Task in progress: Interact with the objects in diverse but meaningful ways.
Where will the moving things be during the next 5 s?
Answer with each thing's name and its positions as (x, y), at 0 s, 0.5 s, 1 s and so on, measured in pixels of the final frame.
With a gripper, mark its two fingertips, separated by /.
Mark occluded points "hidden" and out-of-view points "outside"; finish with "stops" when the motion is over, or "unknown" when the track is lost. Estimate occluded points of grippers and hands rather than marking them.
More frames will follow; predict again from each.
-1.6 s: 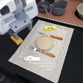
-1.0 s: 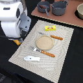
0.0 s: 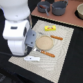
white toy fish: (32, 59) hidden hidden hidden hidden hidden hidden hidden hidden (41, 44) (43, 33)
gripper: (25, 52)/(28, 40) (30, 59)/(32, 47) (33, 60)/(35, 48) (34, 60)/(35, 49) (32, 64)/(34, 52) (32, 65)/(34, 53) (33, 60)/(34, 55) (34, 60)/(35, 56) (39, 58)/(40, 53) (45, 44)/(45, 39) (49, 32)/(49, 28)

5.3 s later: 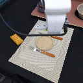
white toy fish: (44, 27) (44, 19) (42, 12) (41, 5) (40, 1) hidden hidden hidden hidden (44, 0) (44, 2)
gripper: (49, 26)/(49, 23) (49, 19)/(48, 16) (46, 12)/(45, 9) (44, 4)/(43, 1) outside outside outside outside outside outside (48, 0)/outside

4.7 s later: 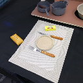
white toy fish: (44, 0) (44, 2) (45, 5) (45, 6) stops
gripper: outside (48, 2)/(47, 0) (48, 5)/(46, 3) (50, 1)/outside outside outside outside (47, 1)/outside (42, 9)/(39, 3) (36, 18)/(35, 10) (28, 25)/(31, 17)

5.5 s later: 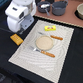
orange toy bread loaf: (17, 39) (17, 39) (17, 39) (17, 39) (18, 39) (18, 39) (17, 37) (23, 32) (32, 31) (37, 34) (40, 37)
gripper: (21, 31)/(29, 23) (16, 35)/(26, 30) (12, 38)/(23, 34) (12, 40)/(23, 35) (13, 40)/(23, 36) (15, 40)/(21, 37) (13, 39)/(20, 37) (19, 33)/(26, 30) (28, 32)/(35, 28) (36, 36)/(42, 32) (39, 40)/(45, 36)

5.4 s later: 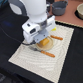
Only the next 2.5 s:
orange toy bread loaf: (43, 40) (44, 41) (46, 42) stops
gripper: (39, 41)/(45, 37) (40, 42)/(46, 38) (43, 43)/(49, 39) (42, 42)/(52, 37) (43, 36)/(54, 31) (42, 24)/(55, 20)

